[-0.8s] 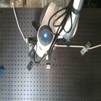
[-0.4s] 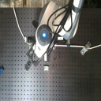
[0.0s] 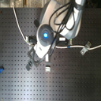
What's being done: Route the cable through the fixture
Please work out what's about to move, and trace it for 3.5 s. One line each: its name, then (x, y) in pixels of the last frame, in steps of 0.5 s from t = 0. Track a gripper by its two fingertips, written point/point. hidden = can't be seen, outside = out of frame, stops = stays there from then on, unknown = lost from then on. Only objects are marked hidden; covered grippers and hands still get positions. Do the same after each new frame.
white cable: (47, 45) (48, 45) (48, 44) (48, 44) stops
robot's right gripper: (50, 44)/(50, 43) (55, 43)/(56, 42) (54, 42)/(54, 41) (52, 41)/(52, 40) (52, 41)/(52, 40) (52, 40)/(52, 39) (50, 41)/(50, 40) (51, 42)/(51, 41)

